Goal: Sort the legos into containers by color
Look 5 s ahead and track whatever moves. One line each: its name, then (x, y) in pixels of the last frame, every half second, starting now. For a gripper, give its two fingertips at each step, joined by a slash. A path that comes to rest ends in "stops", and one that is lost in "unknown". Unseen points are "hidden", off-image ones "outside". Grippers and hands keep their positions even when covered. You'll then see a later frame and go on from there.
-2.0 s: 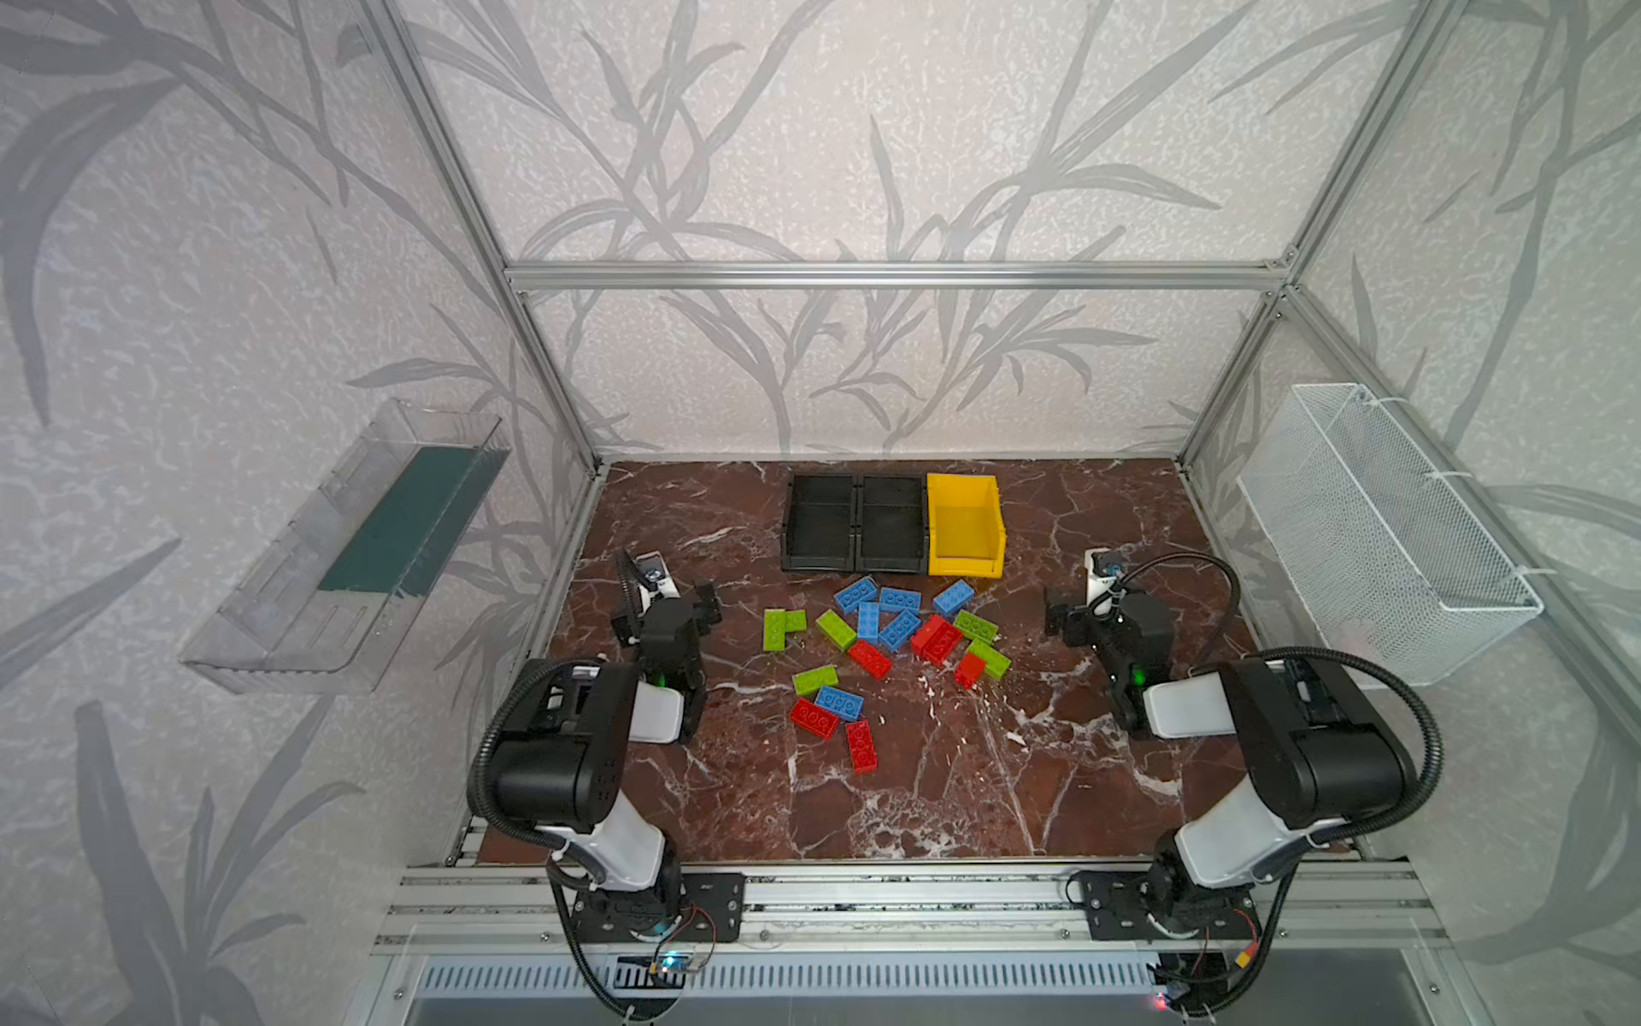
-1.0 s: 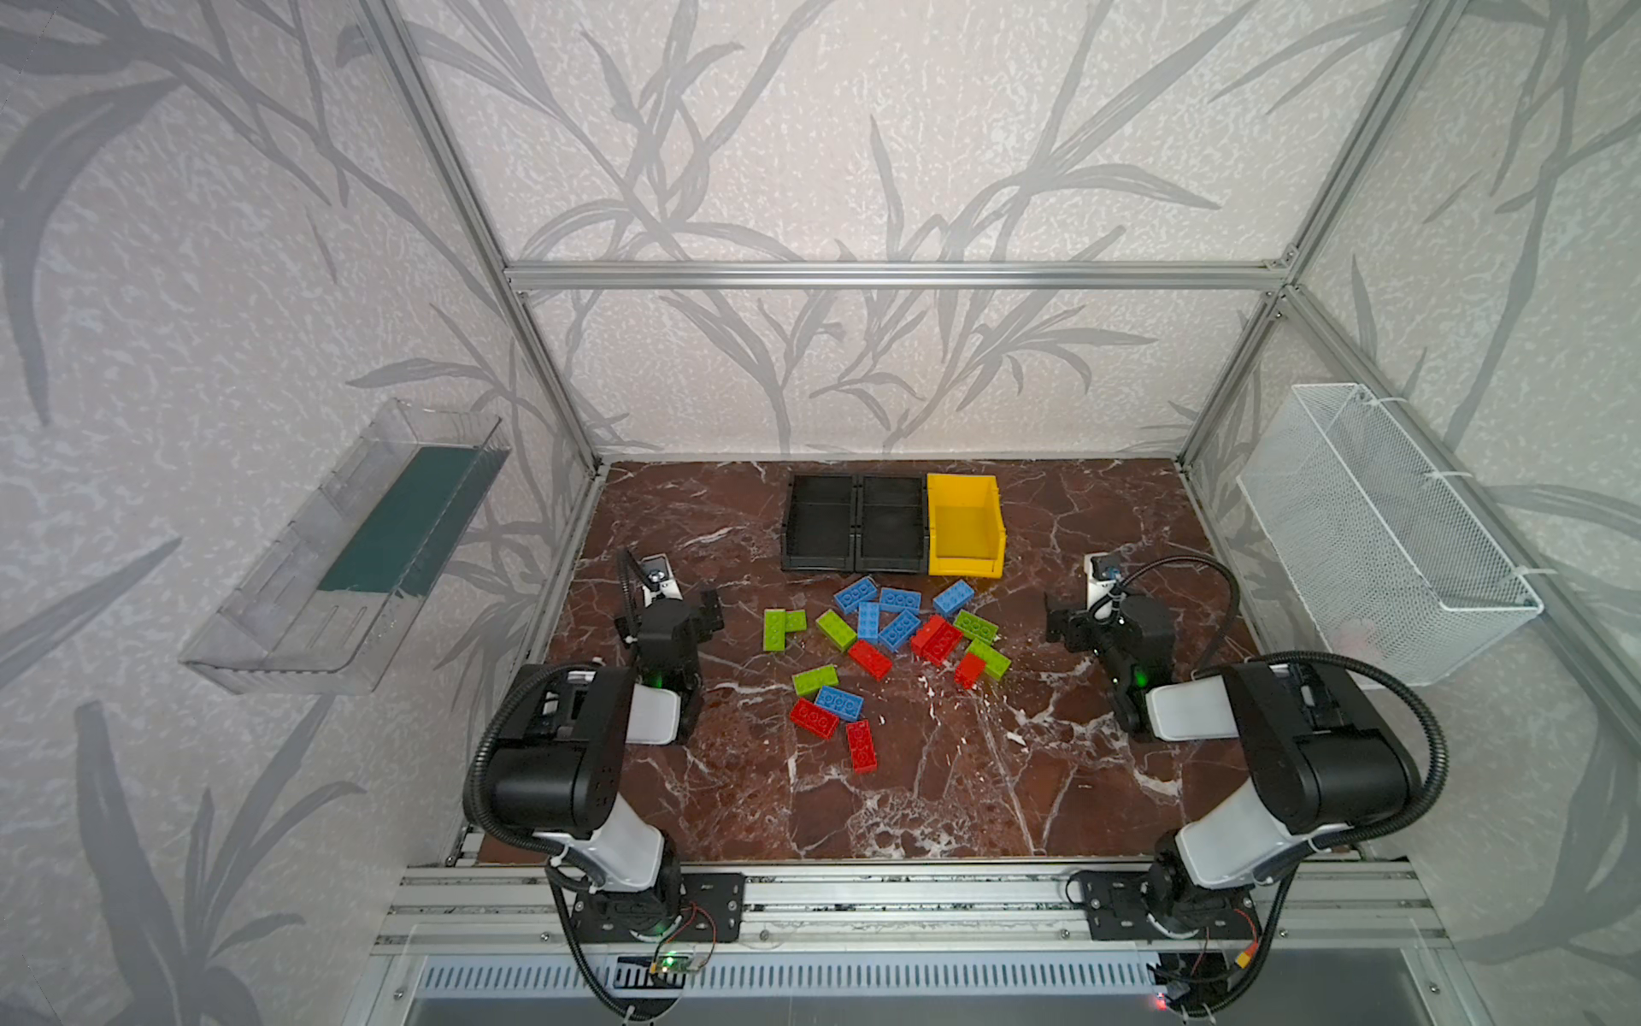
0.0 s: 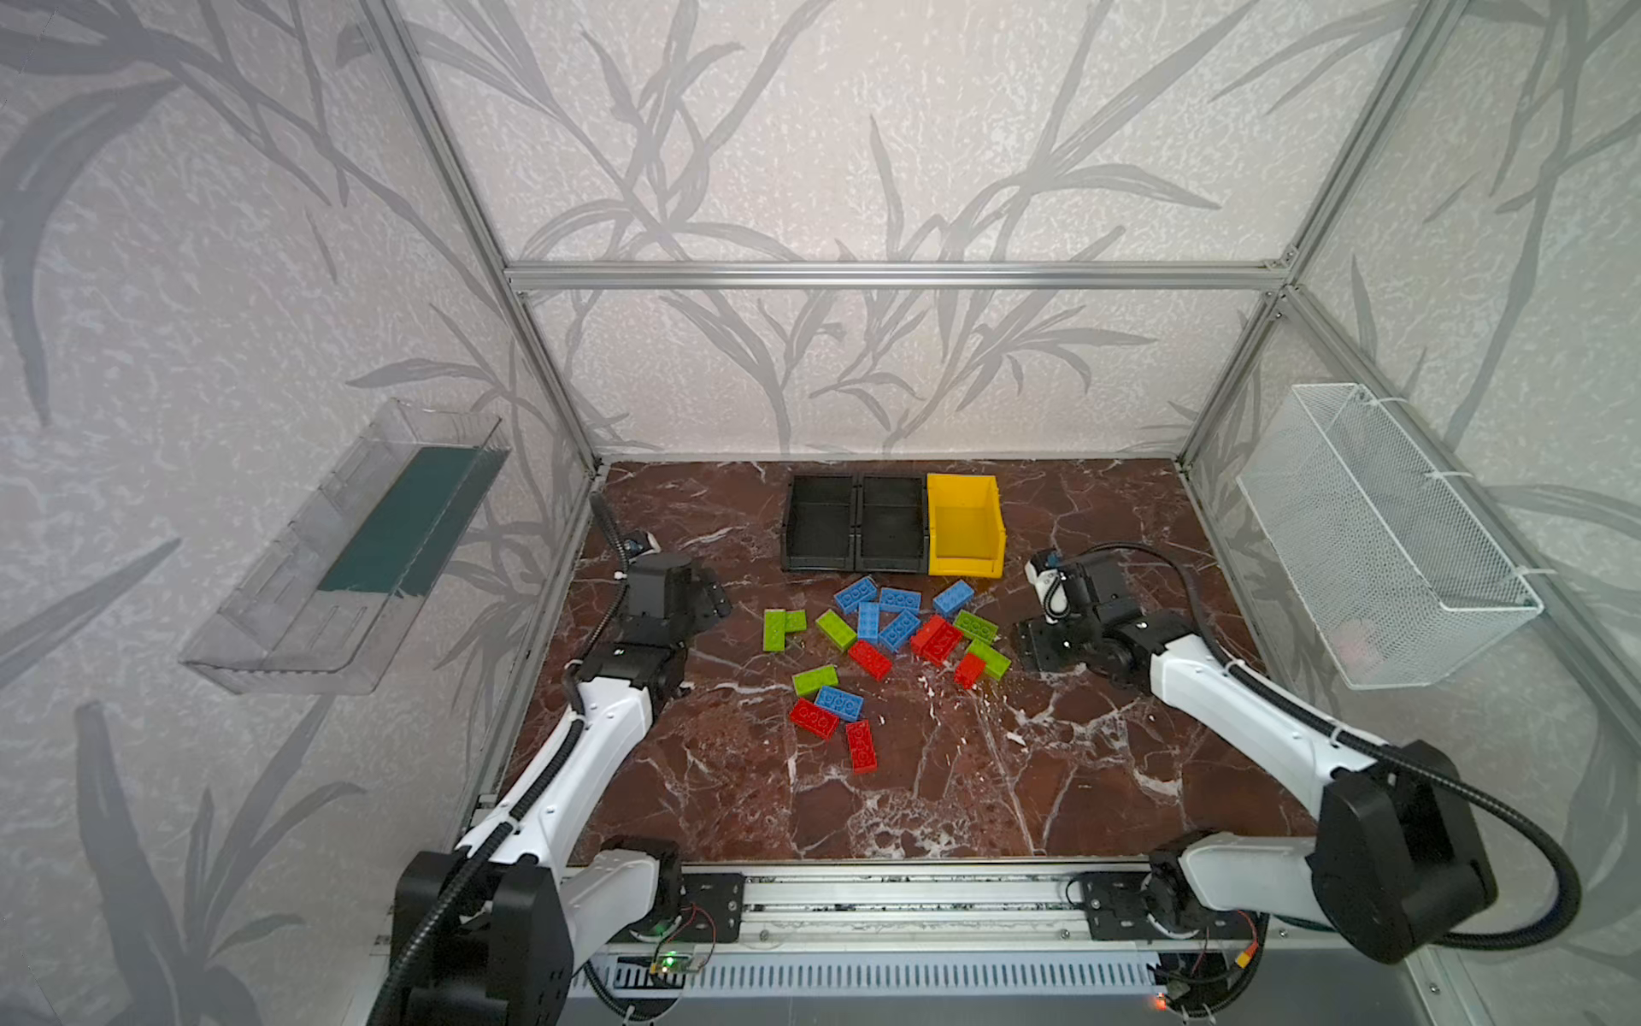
green lego brick: (987, 659) (987, 659) hidden hidden hidden hidden (964, 534) stops
robot's left gripper: (656, 604)/(710, 580) (693, 625)/(743, 603) (705, 621)/(753, 599) (726, 629)/(773, 610) (743, 637)/(787, 621) (749, 630)/(792, 615) (746, 629)/(791, 614) (763, 643)/(811, 630) (785, 707)/(824, 682) (799, 715)/(827, 695) (790, 735)/(827, 712)
robot's right gripper: (1013, 640)/(1054, 629) (988, 667)/(1025, 650) (983, 664)/(1007, 649) (995, 619)/(1011, 611) (982, 537)/(998, 531) (976, 511)/(990, 502) (967, 514)/(992, 496) (994, 517)/(1031, 498) (1051, 558)/(1091, 553) stops

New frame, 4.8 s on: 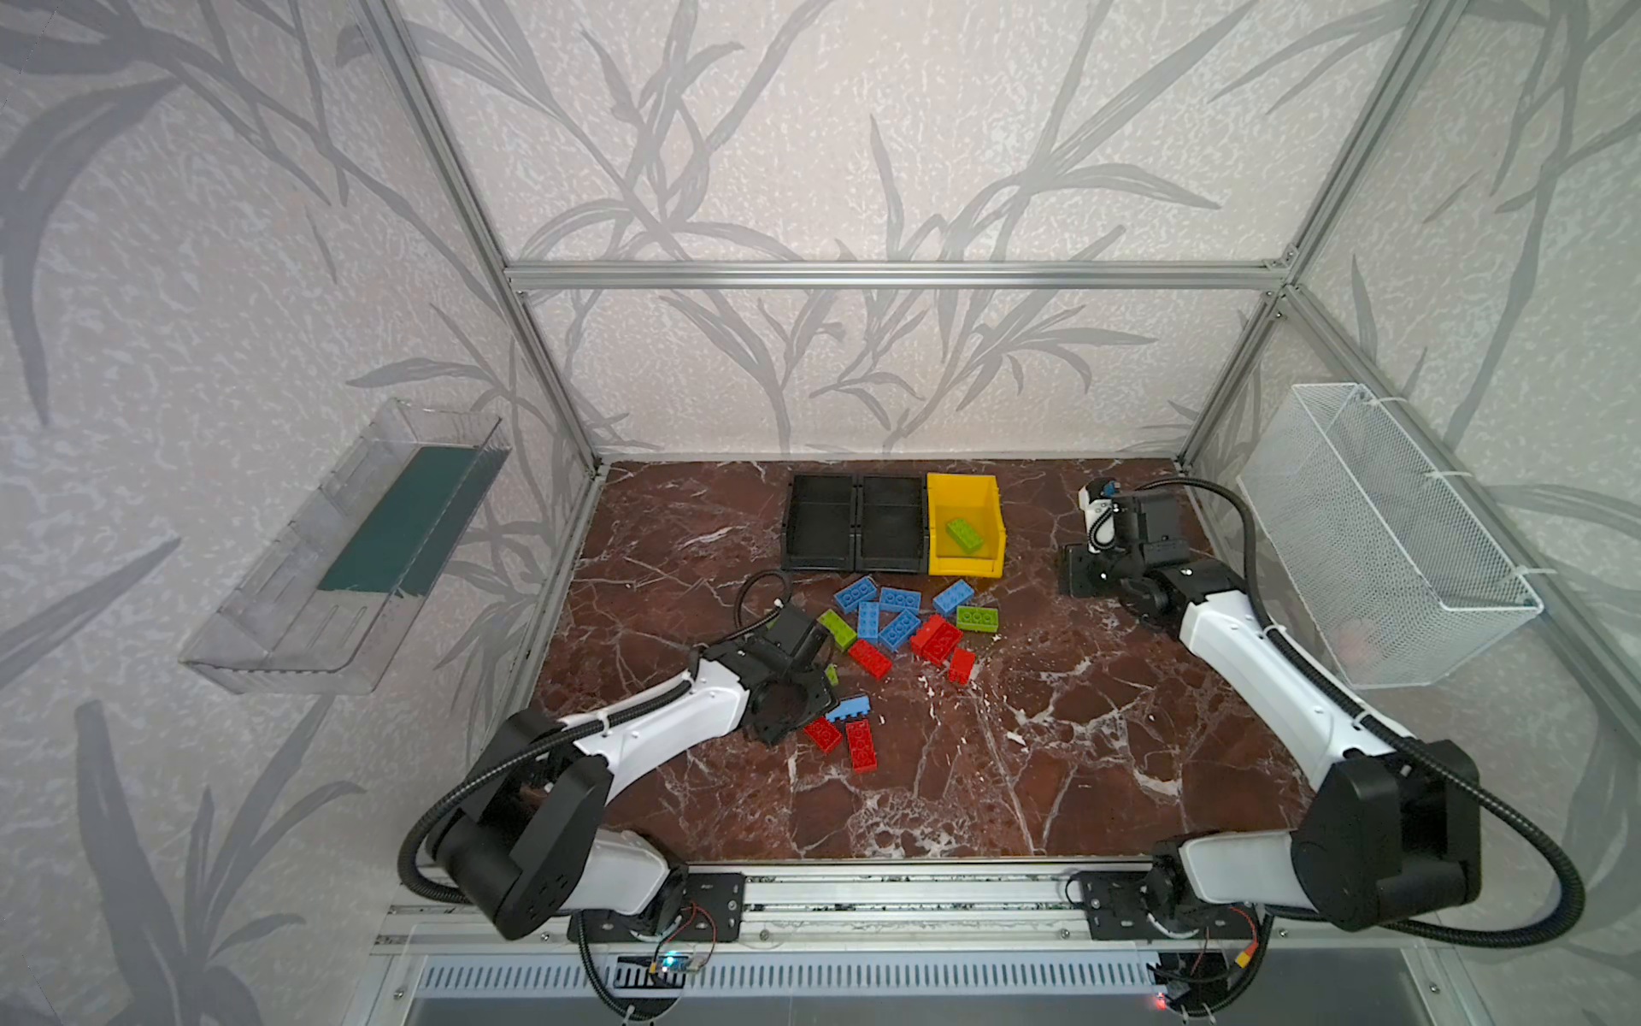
red lego brick: (820, 731) (823, 734) (812, 719) (803, 708) (818, 528) (809, 533) (799, 533) stops
robot's left gripper: (792, 725)/(829, 702) (794, 745)/(830, 724) (809, 731)/(828, 721) (791, 662)/(803, 658) (804, 520)/(815, 517) (795, 516)/(826, 509) (766, 554)/(805, 544) (743, 543)/(785, 530) (743, 557)/(783, 542) (760, 567)/(798, 552) (754, 550)/(791, 534)
robot's right gripper: (1054, 561)/(1089, 559) (1056, 566)/(1090, 564) (1056, 568)/(1090, 566) (1052, 588)/(1083, 586) (990, 586)/(1030, 572) (951, 578)/(993, 574) (958, 545)/(1002, 543) (938, 570)/(982, 577) (942, 585)/(982, 593) (1012, 611)/(1056, 617) (984, 608)/(1025, 609)

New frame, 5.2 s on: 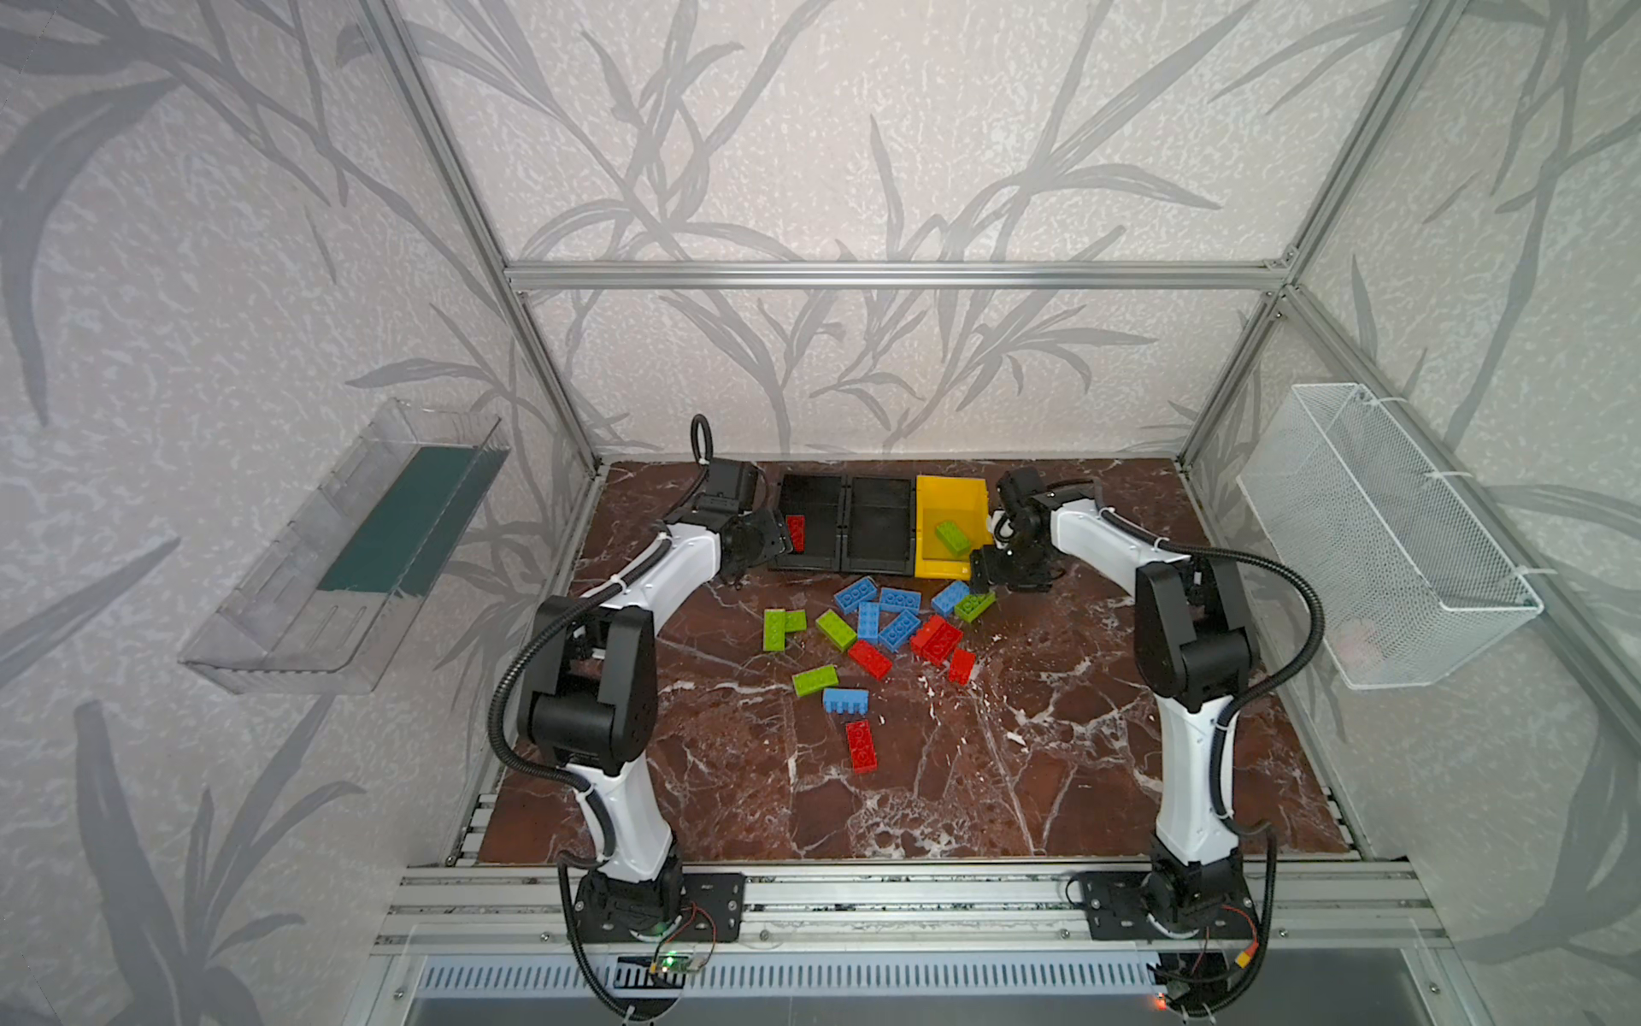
yellow bin: (951, 526) (950, 526) (944, 526) (915, 528) stops
black bin: (879, 523) (878, 523) (873, 523) (846, 518) stops
red lego brick: (926, 634) (924, 636) (922, 641) (915, 658) stops
blue lego brick: (949, 595) (939, 601) (927, 608) (901, 627) (895, 631) (895, 629) (902, 628) (910, 626) (910, 626) hidden hidden
blue lego brick: (897, 631) (897, 631) (895, 634) (877, 652) stops
robot's left gripper: (748, 556)/(786, 539) (744, 565)/(782, 548) (740, 577)/(778, 560) (723, 565)/(762, 547) (716, 574)/(755, 555) stops
robot's right gripper: (972, 589)/(1012, 589) (953, 584)/(992, 579) (939, 593)/(977, 583) (910, 610)/(948, 597) (907, 631)/(943, 616) (885, 631)/(923, 620) (898, 628)/(928, 622) (916, 625)/(952, 618) (909, 632)/(939, 625) (919, 632)/(935, 628) (896, 554)/(913, 549)

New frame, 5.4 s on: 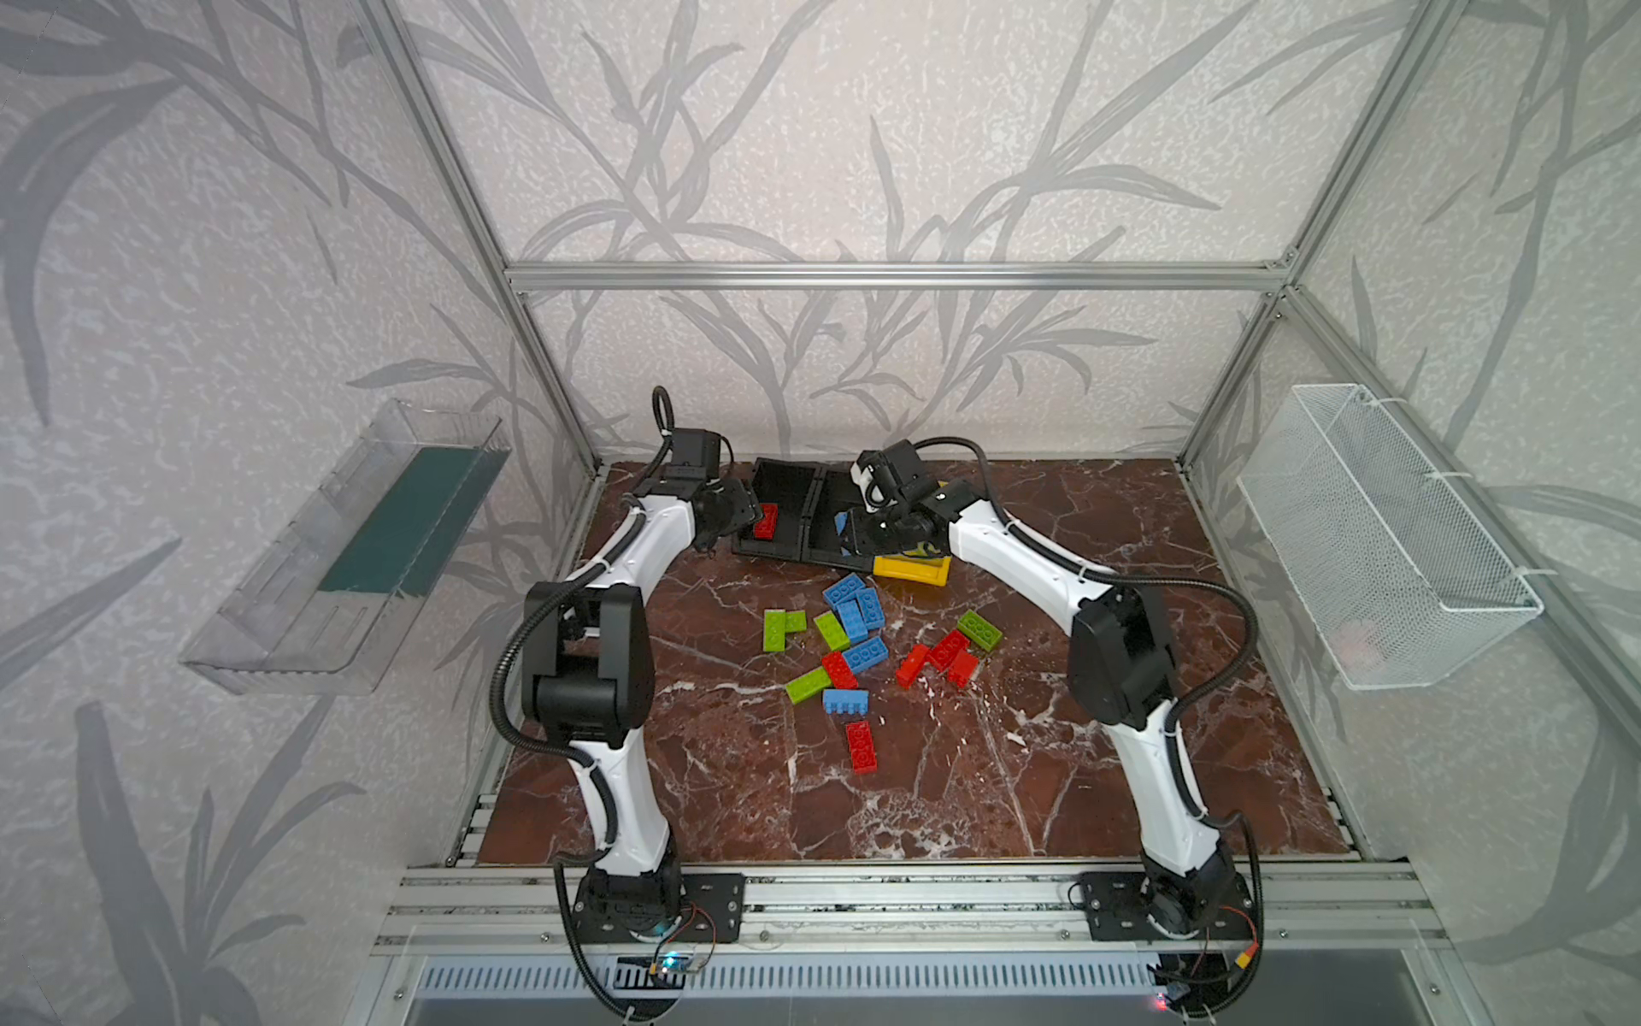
robot's left gripper: (717, 525)/(754, 507) (722, 555)/(758, 536) (712, 533)/(749, 515) (706, 570)/(743, 553) (702, 567)/(740, 550) (707, 519)/(744, 504) (722, 536)/(755, 523) (714, 551)/(750, 539) (737, 613)/(779, 605) (750, 618)/(780, 614) (753, 622)/(785, 618)
robot's right gripper: (842, 540)/(857, 539) (808, 505)/(840, 510) (855, 522)/(895, 517) (962, 637)/(1002, 641) (941, 646)/(974, 655) (948, 652)/(967, 657) (966, 634)/(995, 640) (979, 619)/(1008, 622) (984, 617)/(1018, 619) (991, 620)/(1027, 620) (986, 640)/(1024, 632)

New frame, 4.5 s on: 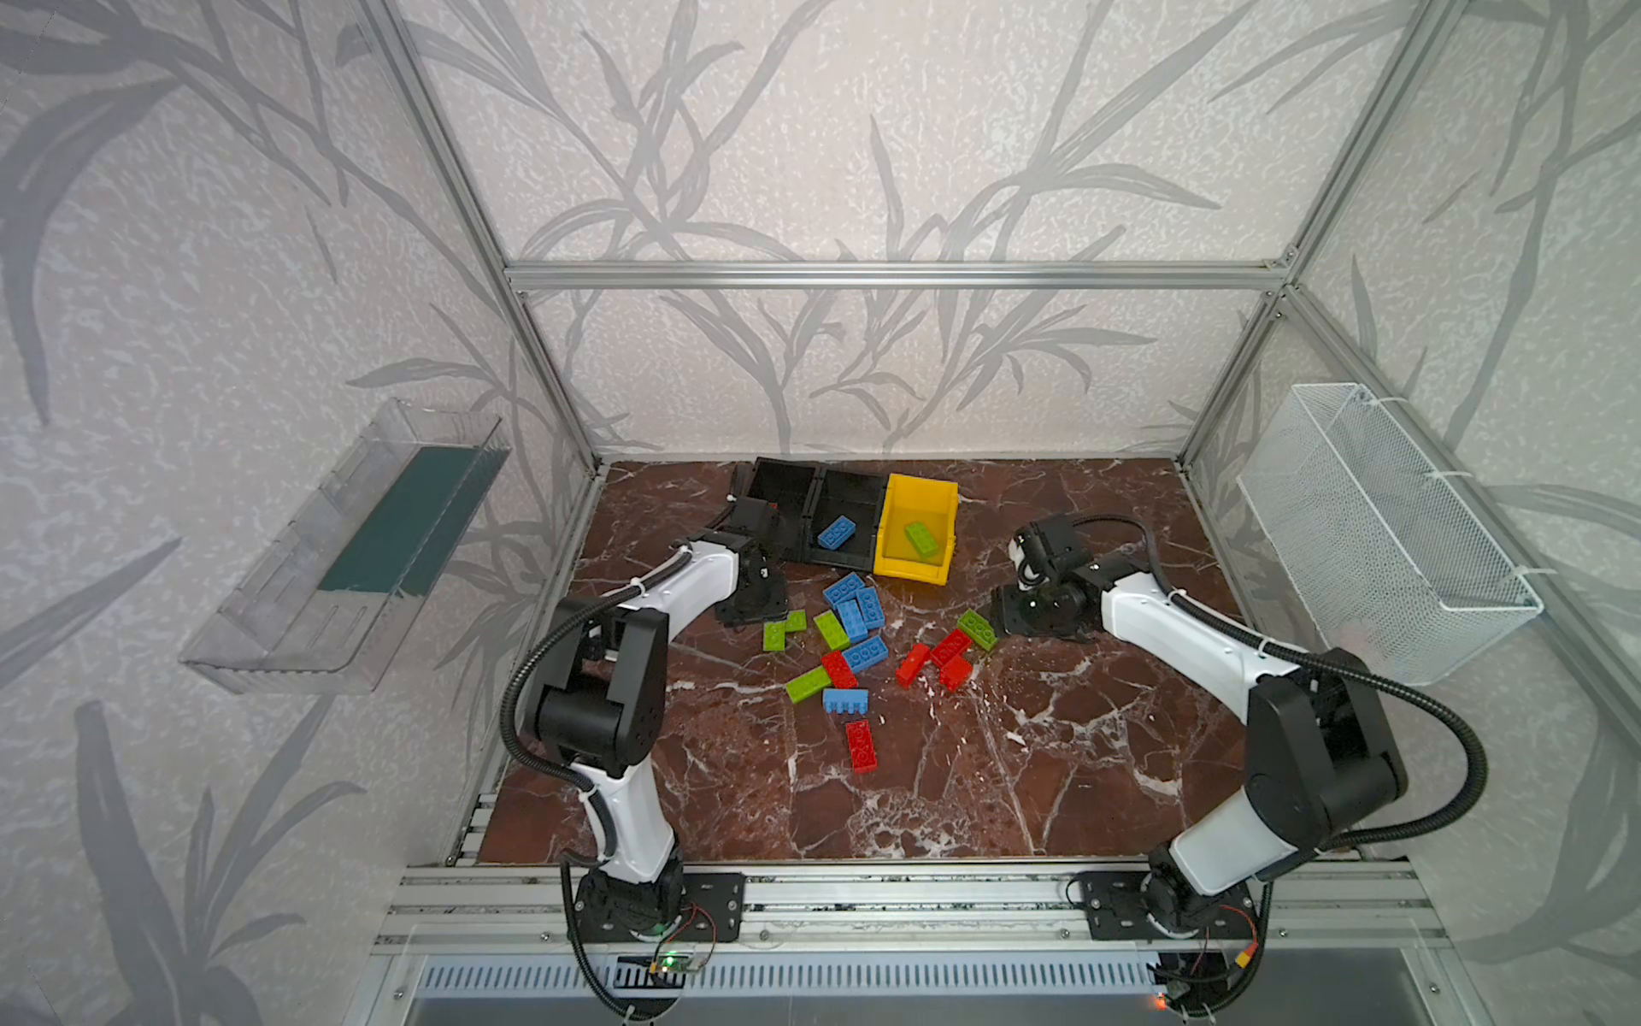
green lego brick: (977, 631) (977, 631) (977, 631) (977, 631) (977, 631) (977, 631) (977, 631) (974, 629) hidden (956, 603) (955, 601)
small green lego brick: (795, 621) (795, 621) (796, 621) (795, 610) (848, 540) (900, 532) (909, 542) stops
robot's left gripper: (751, 618)/(778, 614) (753, 622)/(785, 618) (774, 624)/(791, 622) (779, 615)/(789, 614) (843, 517)/(853, 517) (916, 506)/(925, 507) (898, 504)/(937, 504) (844, 497)/(888, 495) (742, 564)/(787, 555) (732, 585)/(777, 574) (735, 603)/(779, 592)
robot's right gripper: (991, 620)/(1028, 620) (985, 639)/(1024, 632) (985, 638)/(1022, 629) (992, 636)/(1028, 628) (1005, 651)/(1041, 648) (998, 650)/(1034, 653) (988, 637)/(1031, 635) (980, 634)/(1020, 624) (978, 641)/(1007, 631) (970, 627)/(983, 621) (962, 622)/(986, 609)

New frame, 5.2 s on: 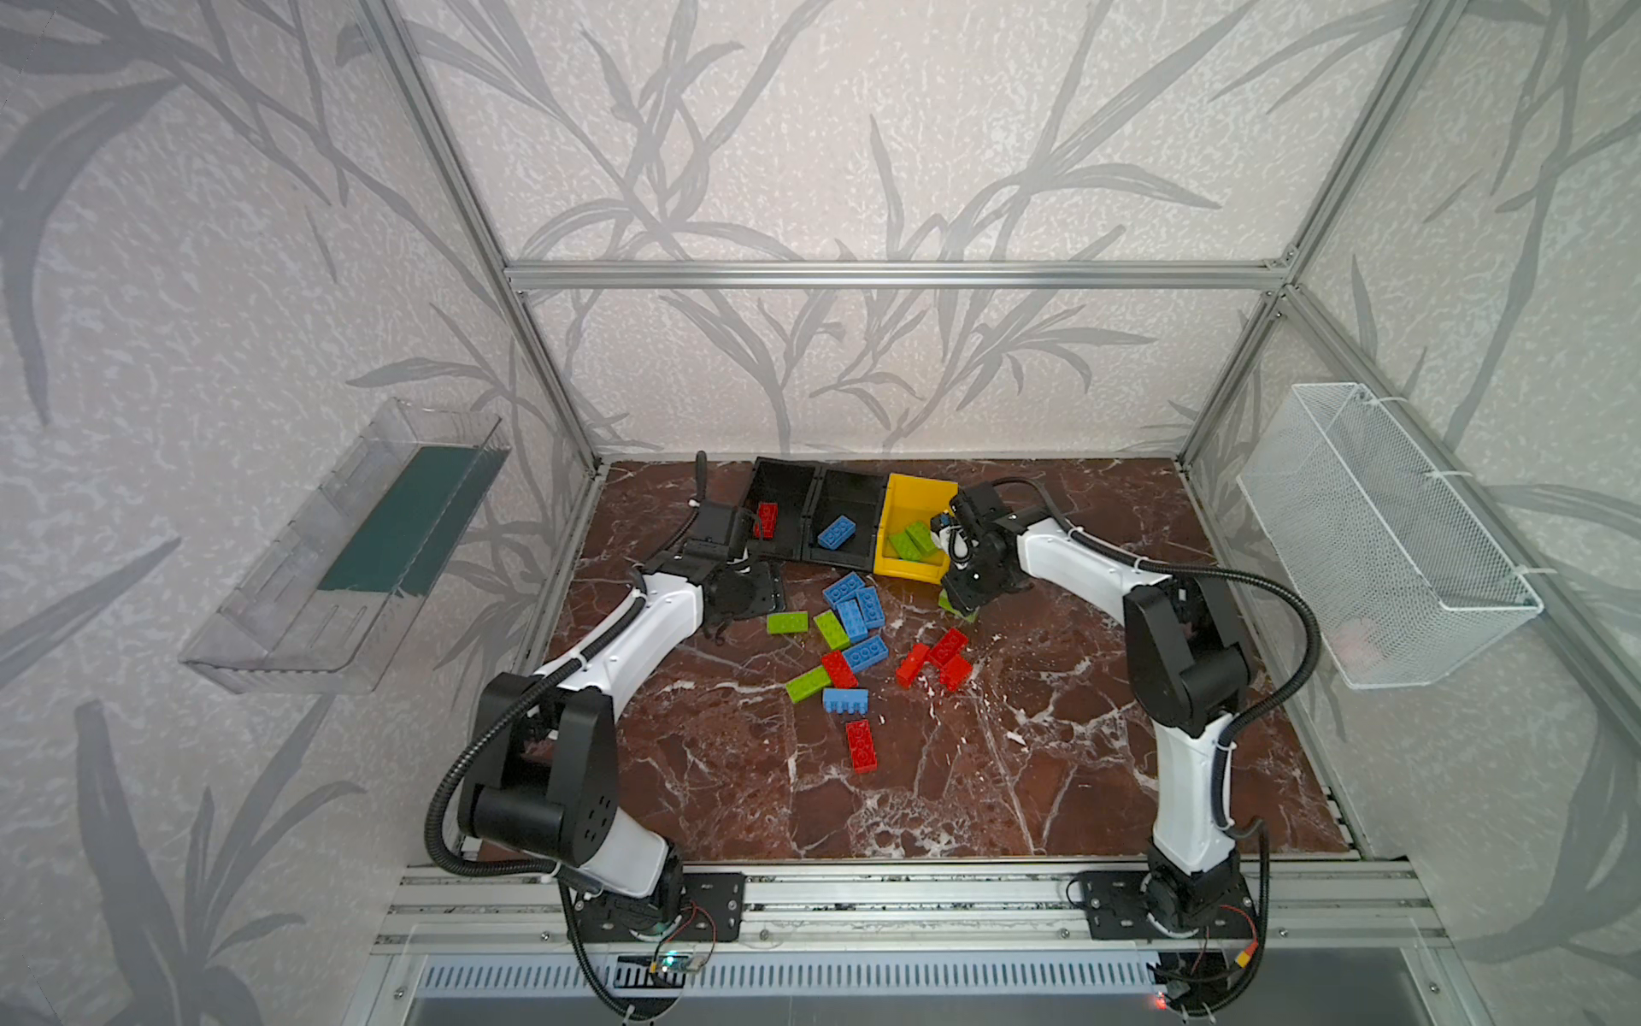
green lego brick: (954, 600) hidden hidden hidden (923, 544) (923, 546) (923, 546) (923, 546) (923, 546) hidden hidden
green lego brick: (787, 623) (787, 623) (787, 623) (787, 623) (787, 623) (787, 623) (786, 624) (782, 626) (782, 605) (802, 555) (851, 505)
robot's left gripper: (736, 605)/(780, 595) (740, 605)/(782, 594) (748, 618)/(793, 606) (762, 623)/(807, 608) (772, 607)/(819, 592) (768, 615)/(818, 597) (761, 628)/(811, 613) (763, 624)/(802, 613) (763, 612)/(797, 603) (774, 520)/(808, 513) (841, 496)/(871, 489)
robot's right gripper: (953, 604)/(977, 589) (961, 614)/(971, 608) (955, 556)/(966, 551) (933, 531)/(944, 525) (939, 560)/(969, 545) (986, 562)/(1023, 553) (995, 591)/(1033, 586) (1001, 594)/(1035, 590) (929, 571)/(966, 564) (880, 613)/(912, 608) (882, 626)/(912, 626)

